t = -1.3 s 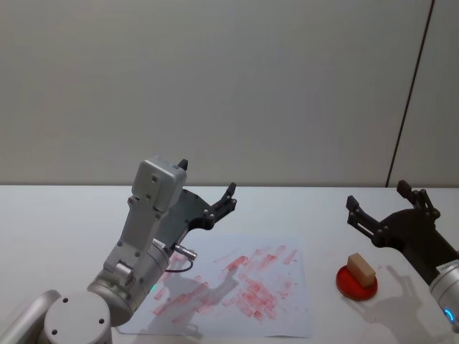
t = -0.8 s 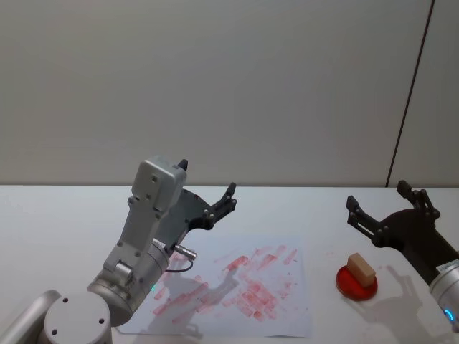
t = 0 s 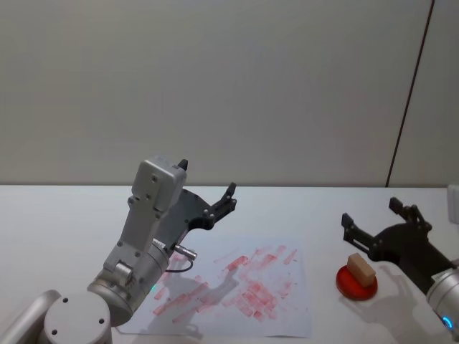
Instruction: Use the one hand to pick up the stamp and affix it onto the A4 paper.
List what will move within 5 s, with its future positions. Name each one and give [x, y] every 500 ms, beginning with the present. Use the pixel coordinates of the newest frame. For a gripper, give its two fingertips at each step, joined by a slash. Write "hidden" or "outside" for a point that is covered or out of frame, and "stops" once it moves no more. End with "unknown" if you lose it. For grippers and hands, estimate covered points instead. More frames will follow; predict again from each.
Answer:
wooden stamp: [361, 269] [361, 269] [361, 269] [361, 269] [361, 269] [355, 258] [331, 266] [302, 280] [292, 296] [293, 307] [294, 310]
robot's right gripper: [346, 217]/[391, 200] [344, 251]/[386, 232] [342, 271]/[382, 251] [343, 272]/[375, 257] [351, 266]/[366, 259] [349, 254]/[358, 250] [315, 247]/[323, 242] [286, 276]/[294, 269] [284, 295]/[292, 288] [287, 307]/[294, 300] [286, 310]/[294, 302]

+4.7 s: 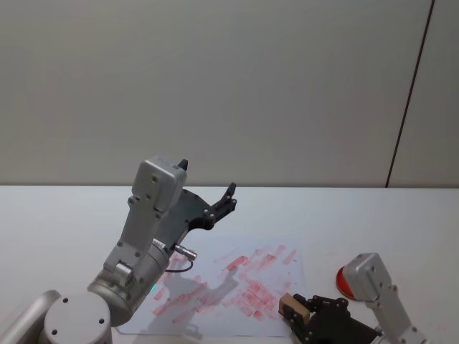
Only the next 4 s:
wooden stamp: [294, 310] [294, 310] [302, 291] [329, 245] [353, 238] [361, 256] [362, 267] stops
robot's right gripper: [287, 309]/[294, 302] [287, 310]/[294, 303] [291, 288]/[299, 281] [324, 237]/[333, 232] [348, 232]/[357, 228] [355, 252]/[363, 247] [354, 265]/[363, 261] [346, 266]/[368, 254] [342, 240]/[382, 224]

